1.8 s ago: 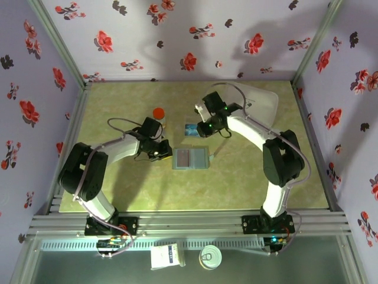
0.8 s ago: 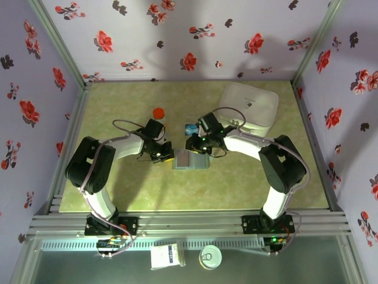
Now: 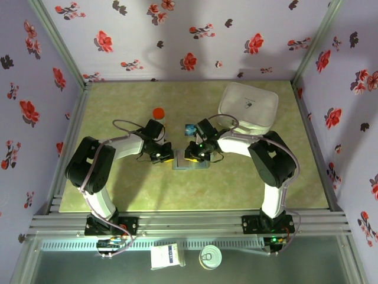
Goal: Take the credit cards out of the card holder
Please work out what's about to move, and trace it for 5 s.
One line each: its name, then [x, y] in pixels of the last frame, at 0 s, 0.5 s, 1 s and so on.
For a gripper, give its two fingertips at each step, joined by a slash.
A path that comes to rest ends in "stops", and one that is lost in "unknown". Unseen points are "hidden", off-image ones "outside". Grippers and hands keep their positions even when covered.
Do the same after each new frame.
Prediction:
robot's left gripper: [173, 159]/[173, 159] [173, 159]/[173, 159] [178, 157]/[178, 157] [180, 155]/[180, 155] [178, 155]/[178, 155] [178, 157]/[178, 157] [182, 154]/[182, 154] [185, 152]/[185, 152] [198, 152]/[199, 152] [197, 155]/[199, 154] [179, 158]/[180, 158]
robot's right gripper: [186, 158]/[190, 159] [188, 159]/[192, 160] [189, 159]/[192, 160] [189, 159]/[192, 160] [190, 159]/[192, 160] [190, 159]/[192, 160] [190, 159]/[192, 160] [195, 153]/[200, 155] [208, 147]/[213, 149] [207, 150]/[211, 151] [194, 156]/[199, 158]

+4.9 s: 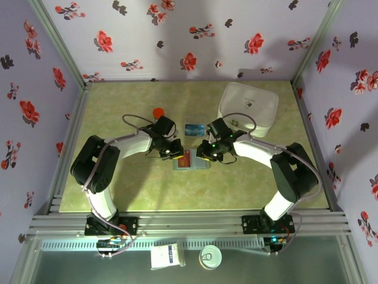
red credit card: [184, 159] [183, 159] [183, 159] [183, 159] [184, 159] [185, 159] [185, 159] [185, 159] [186, 159] [188, 158] [191, 150]
robot's left gripper: [182, 156]/[183, 155] [178, 157]/[178, 157] [176, 156]/[176, 156] [176, 158]/[176, 158] stops
robot's right gripper: [198, 156]/[202, 157] [189, 156]/[193, 158] [186, 156]/[189, 157] [185, 157]/[189, 158] [184, 157]/[187, 158] [187, 157]/[191, 158] [188, 154]/[192, 155] [189, 157]/[193, 158] [188, 158]/[191, 159] [189, 157]/[190, 157] [199, 153]/[200, 154]

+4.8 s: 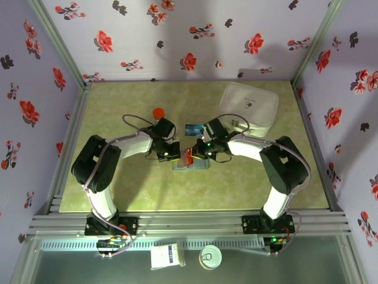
red credit card: [188, 157] [194, 143] [199, 128] [198, 118] [196, 117] [196, 120] stops
robot's left gripper: [179, 158]/[179, 158] [179, 158]/[179, 158] [174, 155]/[175, 155] [169, 160]/[170, 160] [167, 161]/[168, 161] [167, 158]/[169, 158] [169, 158]/[170, 157] [169, 157]/[170, 157] [171, 158]/[171, 158] [174, 161]/[174, 161] [174, 161]/[174, 161]
robot's right gripper: [193, 155]/[193, 155] [203, 151]/[203, 151] [205, 131]/[205, 131] [200, 114]/[200, 113] [197, 117]/[198, 115] [200, 112]/[201, 109] [199, 111]/[201, 109] [199, 115]/[201, 113] [201, 112]/[204, 109] [200, 140]/[203, 139] [188, 151]/[192, 153]

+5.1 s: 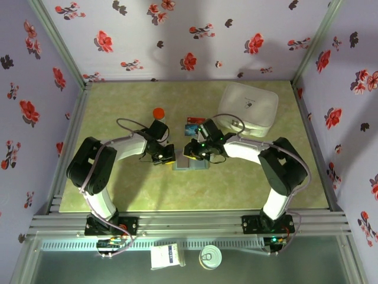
robot's left gripper: [174, 161]/[174, 161] [174, 161]/[174, 161] [174, 162]/[174, 162] [173, 158]/[174, 158] [179, 157]/[183, 155] [180, 157]/[184, 156] [181, 157]/[184, 156] [189, 152]/[194, 151] [198, 156]/[205, 153] [196, 155]/[204, 153] [178, 154]/[181, 153]
robot's right gripper: [185, 154]/[188, 156] [182, 158]/[186, 160] [187, 159]/[190, 160] [188, 159]/[192, 160] [189, 159]/[192, 160] [190, 159]/[192, 160] [190, 158]/[193, 160] [206, 145]/[210, 147] [213, 146]/[217, 148] [211, 147]/[216, 150] [196, 153]/[200, 155]

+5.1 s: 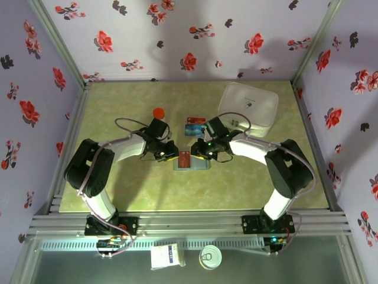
red credit card: [184, 159] [184, 159] [184, 159] [184, 159] [185, 159] [185, 159] [185, 159] [185, 159] [186, 159] [187, 158] [198, 157]
robot's right gripper: [192, 154]/[196, 156] [187, 158]/[191, 159] [187, 158]/[189, 159] [185, 158]/[189, 160] [189, 158]/[193, 159] [189, 155]/[193, 156] [189, 154]/[193, 155] [189, 157]/[192, 158] [189, 157]/[191, 158] [192, 155]/[193, 156] [202, 154]/[202, 154]

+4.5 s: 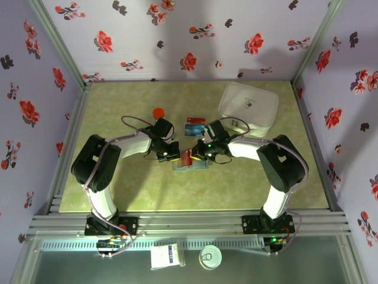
red credit card: [187, 158] [198, 157] [204, 141] [203, 121] [200, 118] [197, 118] [196, 119] stops
robot's left gripper: [179, 158]/[179, 158] [179, 158]/[179, 158] [178, 153]/[178, 153] [169, 156]/[169, 155] [165, 156]/[167, 155] [165, 156]/[166, 156] [167, 155]/[167, 155] [173, 158]/[173, 158] stops
robot's right gripper: [192, 156]/[192, 156] [202, 154]/[202, 154] [207, 138]/[207, 138] [203, 119]/[203, 119] [199, 115]/[199, 115] [198, 117]/[198, 115] [199, 117]/[201, 112] [199, 127]/[204, 125] [194, 151]/[198, 151] [183, 157]/[187, 158] [181, 160]/[185, 161]

